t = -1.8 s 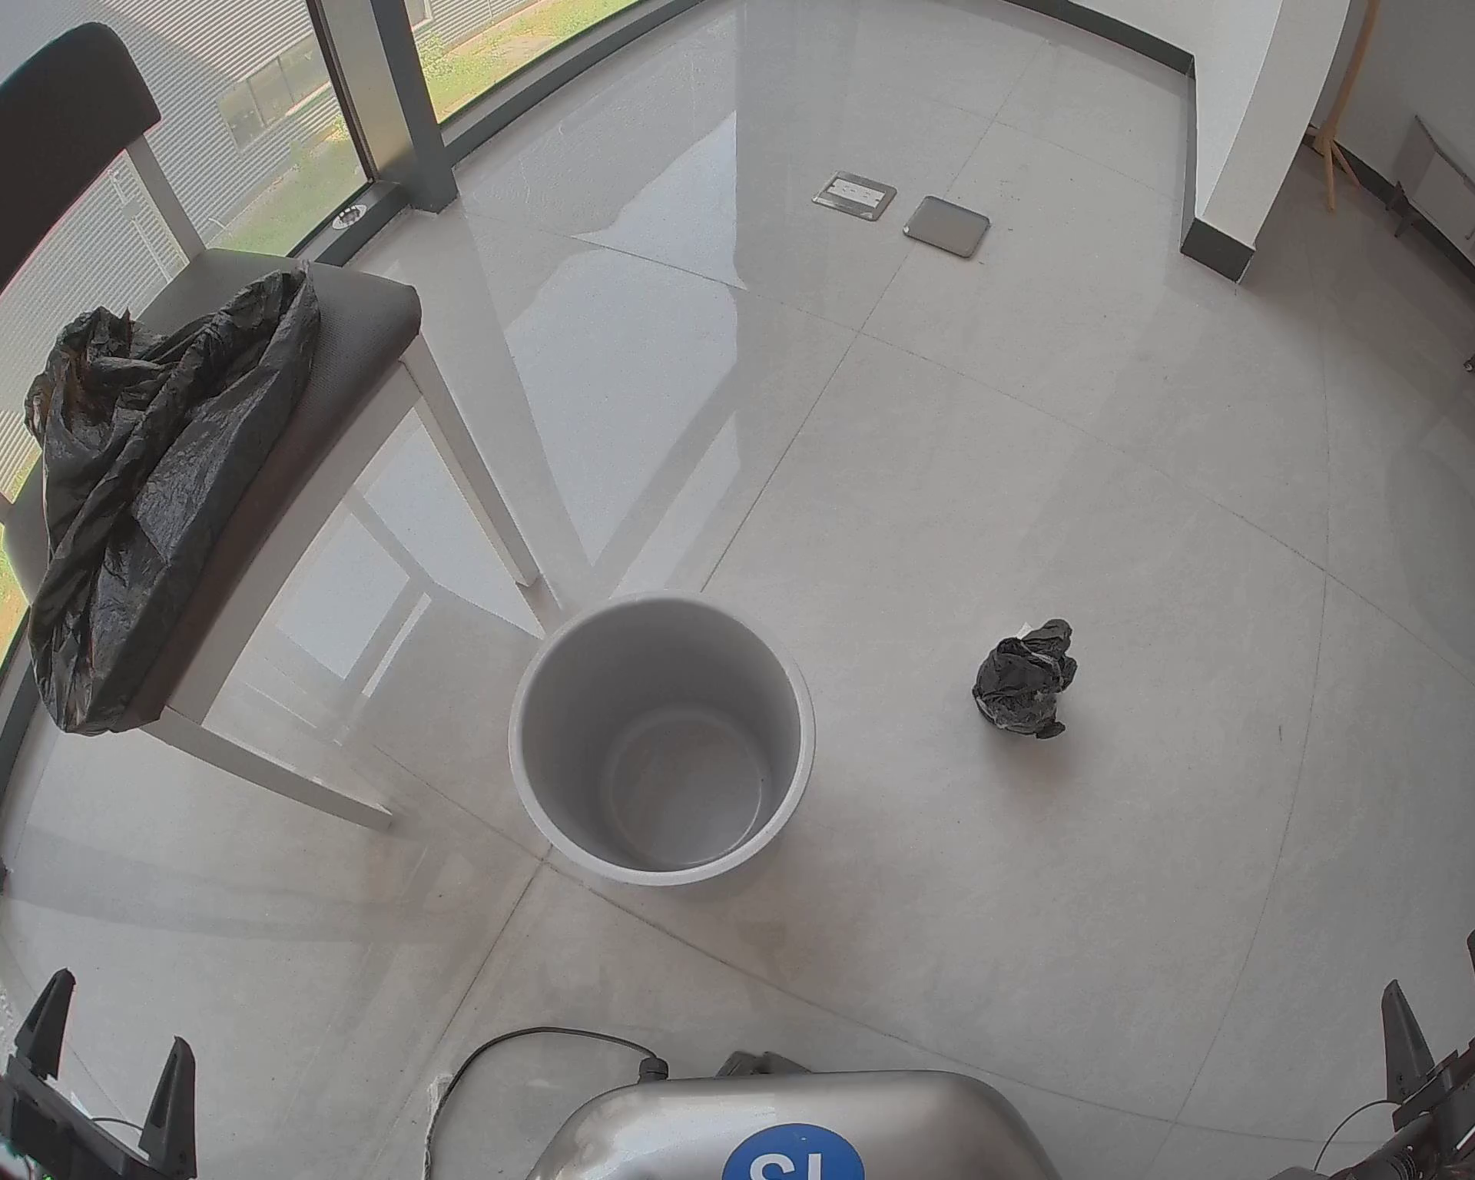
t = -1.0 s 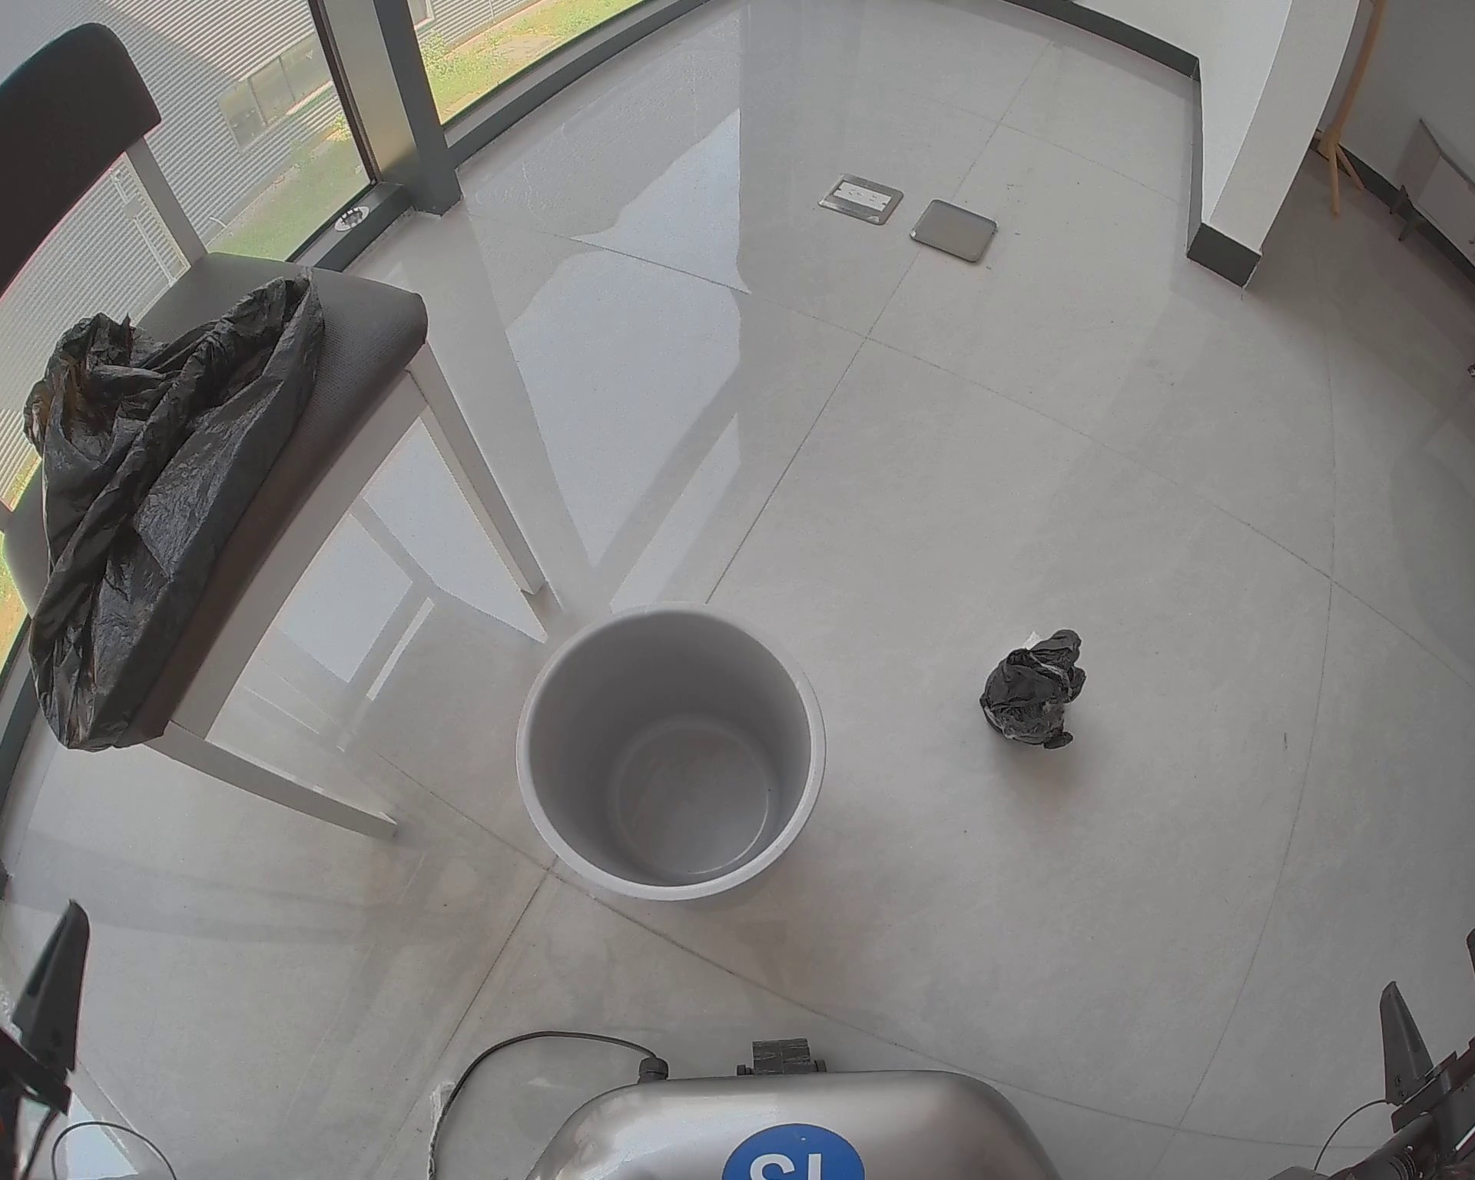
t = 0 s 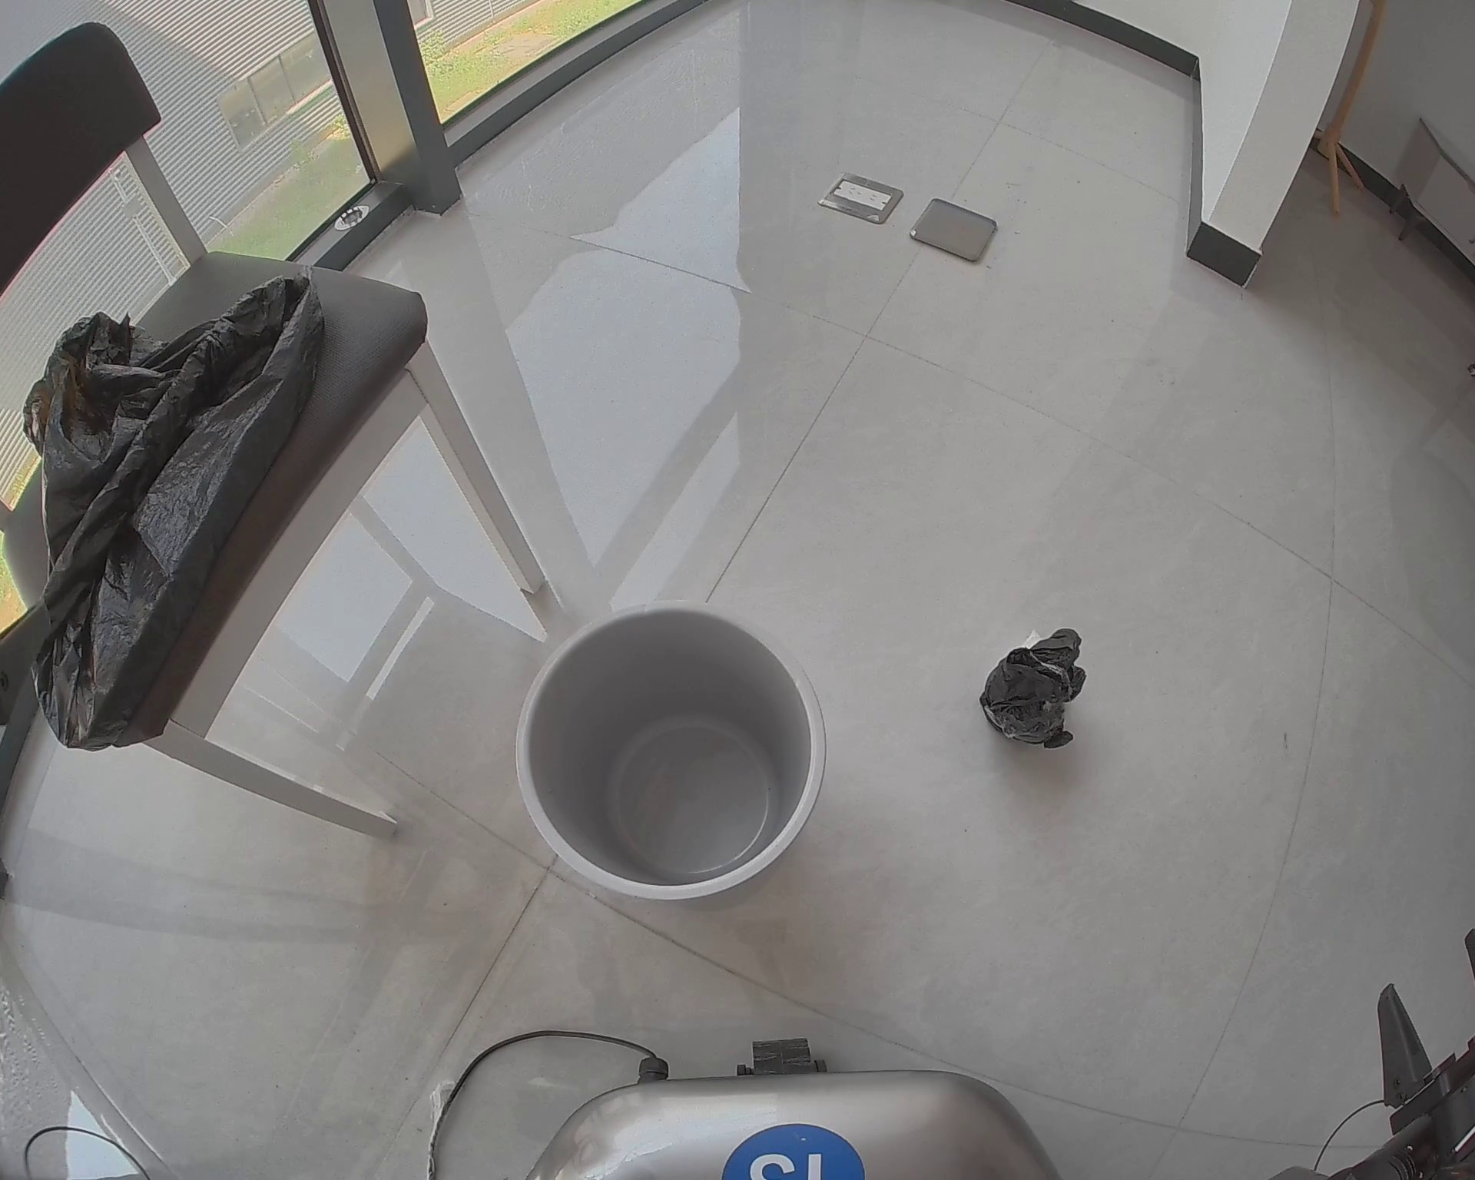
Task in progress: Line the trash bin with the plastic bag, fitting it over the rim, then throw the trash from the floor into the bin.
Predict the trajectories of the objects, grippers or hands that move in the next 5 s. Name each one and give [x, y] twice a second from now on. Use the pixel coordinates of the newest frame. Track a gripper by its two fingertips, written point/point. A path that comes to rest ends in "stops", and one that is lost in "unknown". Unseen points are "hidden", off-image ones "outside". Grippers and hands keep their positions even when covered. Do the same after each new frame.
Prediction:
black plastic bag: [164, 482] [164, 482] [164, 482] [164, 482] [164, 482] [164, 482] [164, 482] [165, 480] [162, 479] [170, 477] [196, 470]
robot's left gripper: outside/[40, 617] outside/[26, 486] outside/[10, 567] outside/[17, 552] outside/[43, 557] outside/[60, 580] outside/[71, 579] [7, 555]/[90, 594] [13, 560]/[95, 594] [68, 561]/[72, 563] [80, 522]/[84, 523]

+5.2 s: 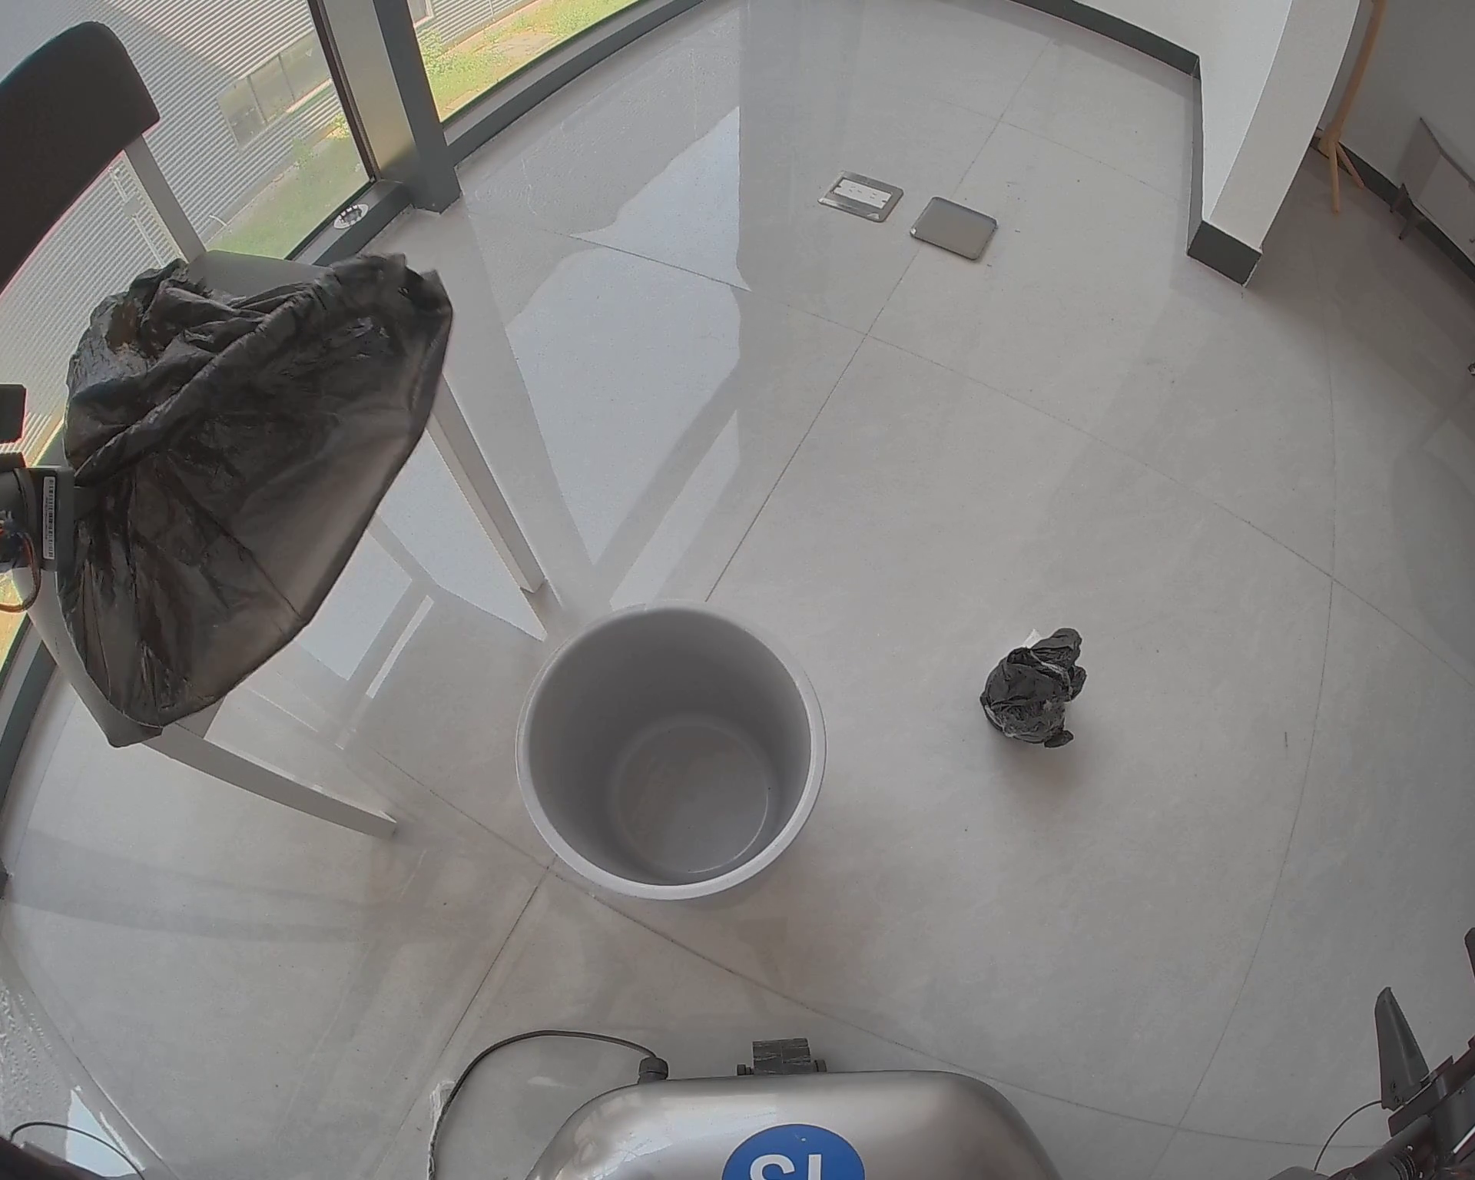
black plastic bag: [240, 463] [275, 439] [366, 349] [549, 390] [598, 452] [638, 413] [673, 307] [734, 254] [727, 277] [750, 256] [754, 244]
robot's left gripper: [87, 497]/[91, 498] [119, 401]/[124, 402] [235, 156]/[242, 153] [472, 240]/[481, 240] [581, 360]/[591, 361] [603, 182]/[612, 180] [630, 83]/[640, 80] outside [717, 6]/[728, 3] outside outside
robot's right gripper: [1391, 988]/[1470, 935] [1423, 950]/outside [1389, 890]/[1456, 837] [1309, 762]/[1382, 714] [1193, 768]/[1272, 681] [1167, 782]/[1244, 692] [1074, 678]/[1156, 596] [974, 600]/[1064, 525] [959, 537]/[1053, 471] [932, 501]/[1028, 441] [906, 443]/[1006, 389]

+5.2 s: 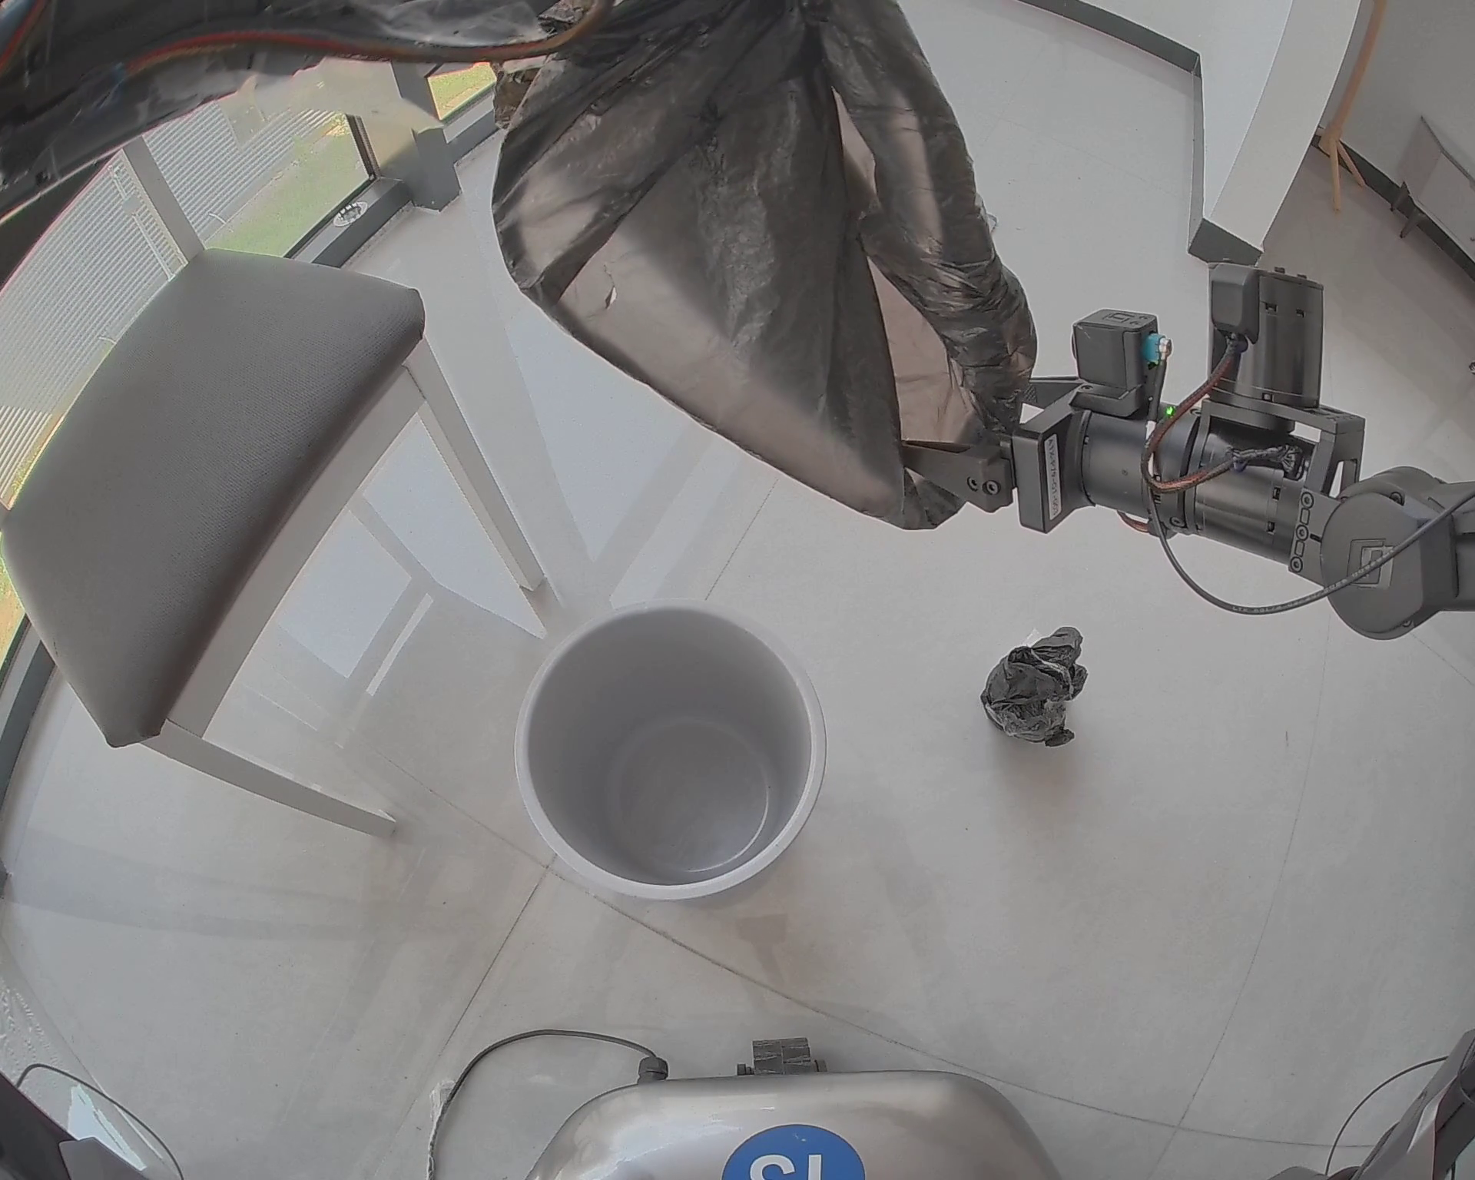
black plastic bag: [756, 240] [723, 419] [690, 599] [670, 760] [698, 847] [702, 858] [689, 817] [675, 777] [667, 751] [659, 726] [656, 717]
robot's left gripper: outside outside [621, 329]/[631, 328] [474, 659]/[482, 663] [516, 782]/[524, 785] [558, 715]/[566, 716] [530, 635]/[536, 636] [507, 710]/[514, 711] [502, 654]/[509, 655] [490, 617]/[497, 617] [508, 582]/[514, 582]
robot's right gripper: [902, 446]/[1002, 392] [946, 451]/[951, 449] [876, 705]/[881, 700] [869, 930]/[872, 923] [879, 1032]/[882, 1026] [870, 911]/[874, 907] [837, 793]/[841, 790] [791, 798]/[795, 795] [841, 774]/[845, 772] [813, 774]/[867, 743] [810, 764]/[901, 713]

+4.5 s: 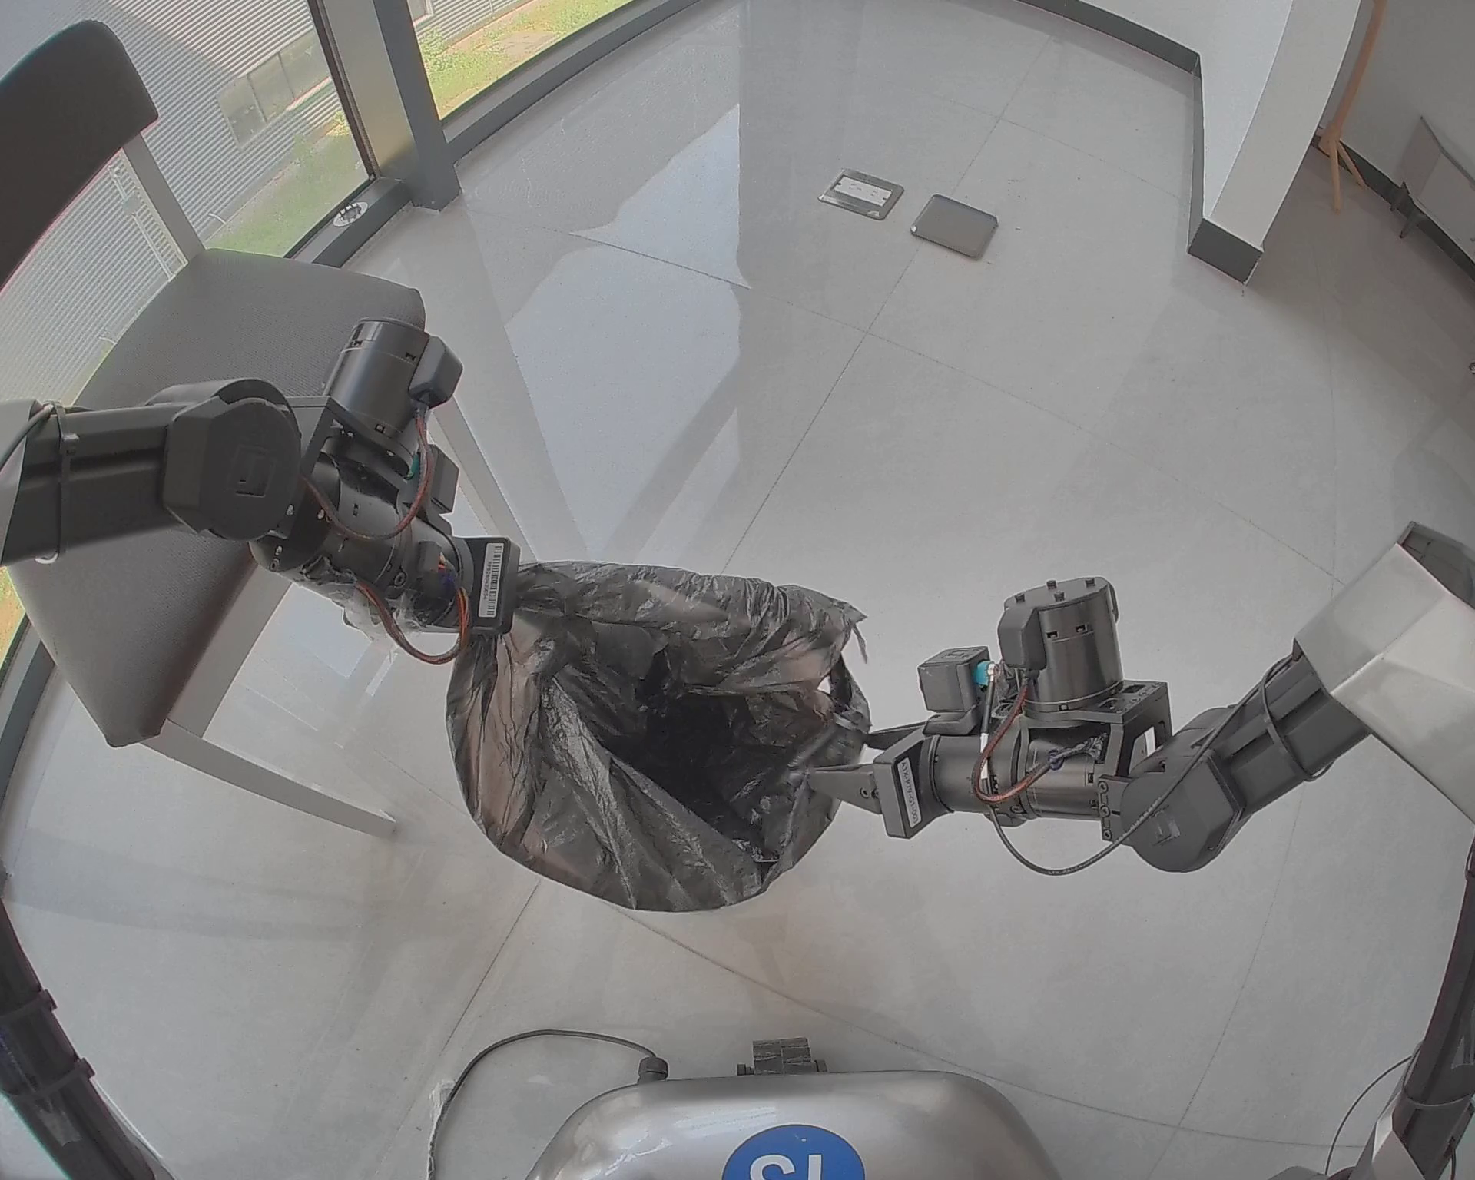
robot's left gripper: [490, 617]/[497, 617] [508, 582]/[514, 582] [518, 545]/[524, 544] [460, 541]/[576, 535] [468, 560]/[592, 559] [464, 548]/[610, 560] [447, 505]/[596, 524] [444, 492]/[595, 511] [438, 504]/[588, 524] [429, 505]/[579, 525] [426, 509]/[577, 530]
robot's right gripper: [813, 774]/[867, 743] [810, 764]/[901, 713] [829, 769]/[921, 709] [842, 765]/[934, 701] [853, 769]/[942, 698] [786, 688]/[877, 602] [728, 692]/[812, 601] [728, 686]/[796, 606] [766, 647]/[769, 643] [798, 575]/[802, 571] [773, 625]/[849, 544]

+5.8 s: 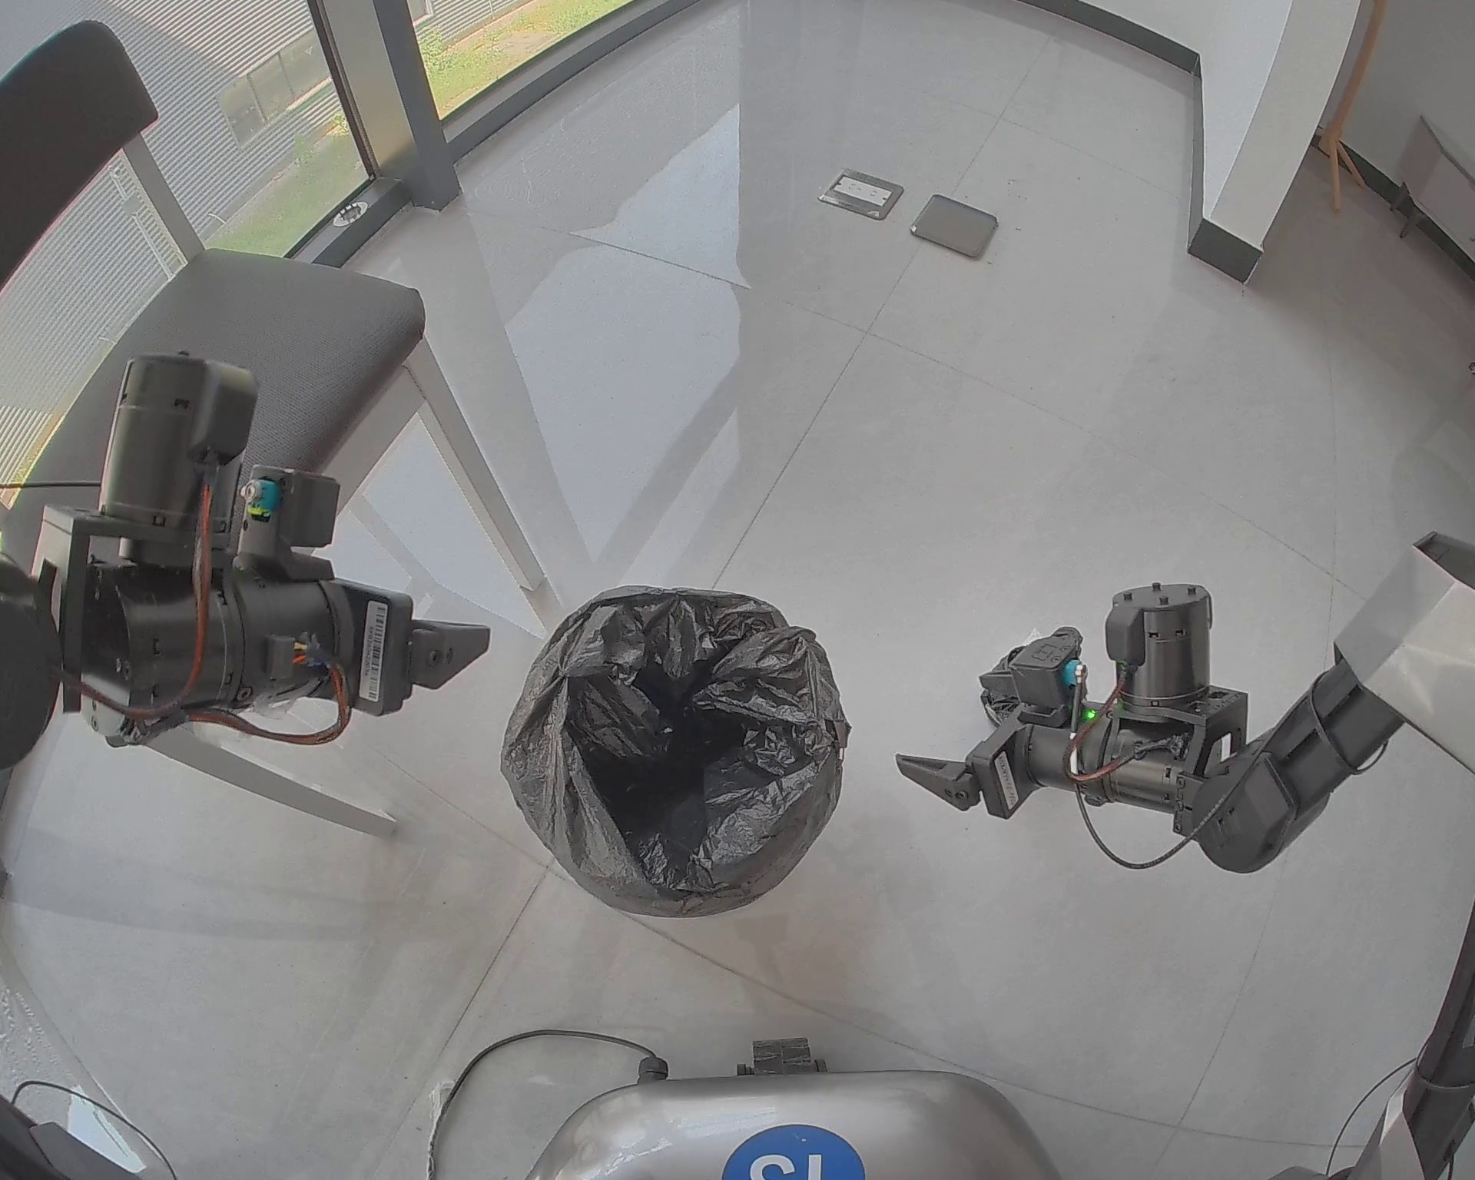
crumpled black trash wad: [1032, 689] [1032, 689] [1032, 689] [1032, 689] [1032, 693] [1036, 703] [1050, 679] [987, 661] [903, 645] [719, 657] [671, 694]
robot's left gripper: [347, 602]/[481, 639] [317, 560]/[449, 596] [349, 523]/[480, 557] [327, 536]/[455, 567] [310, 539]/[436, 567] [315, 549]/[440, 579] [328, 587]/[452, 624] [334, 660]/[451, 712] [337, 679]/[451, 732] [304, 659]/[418, 708] [284, 645]/[399, 691]
robot's right gripper: [902, 756]/[983, 683] [1008, 682]/[1097, 626] [1063, 701]/[1143, 645] [991, 664]/[1064, 614] [980, 672]/[1035, 628] [1014, 688]/[1017, 686] [1056, 620]/[1059, 617] [1009, 593]/[1012, 587] [854, 577]/[859, 569] [674, 551]/[678, 544] [630, 597]/[634, 591]

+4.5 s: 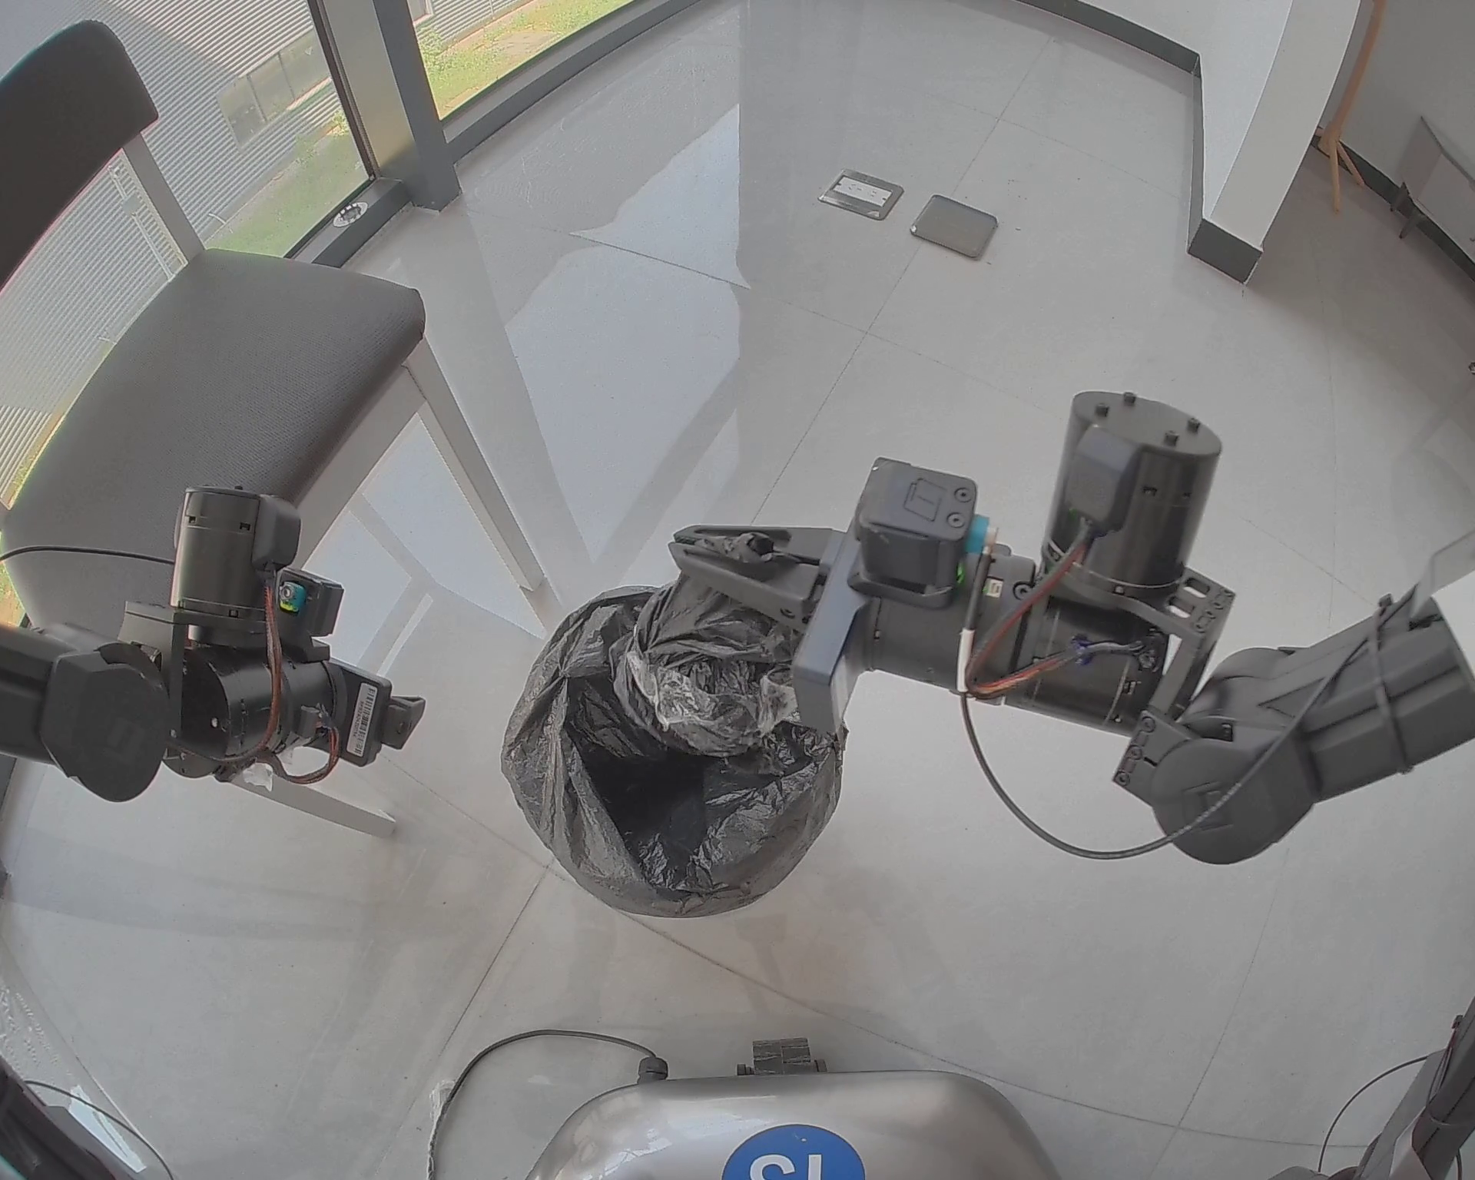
crumpled black trash wad: [719, 657] [671, 694] [666, 728] [683, 740] [694, 756] [684, 781] stops
robot's left gripper: [304, 659]/[418, 708] [284, 645]/[399, 691] [254, 651]/[369, 695] [237, 645]/[353, 688] [236, 644]/[351, 686] [239, 636]/[355, 679] [191, 631]/[315, 677] [52, 672]/[170, 741] outside outside outside/[41, 1005]
robot's right gripper: [674, 551]/[678, 544] [630, 597]/[634, 591] [615, 671]/[618, 665] [622, 706]/[625, 700] [619, 739]/[678, 630] [670, 654]/[751, 552] [1113, 531]/[1193, 478] [1386, 701]/[1454, 643] [1437, 972]/outside [1434, 961]/outside [1437, 977]/outside

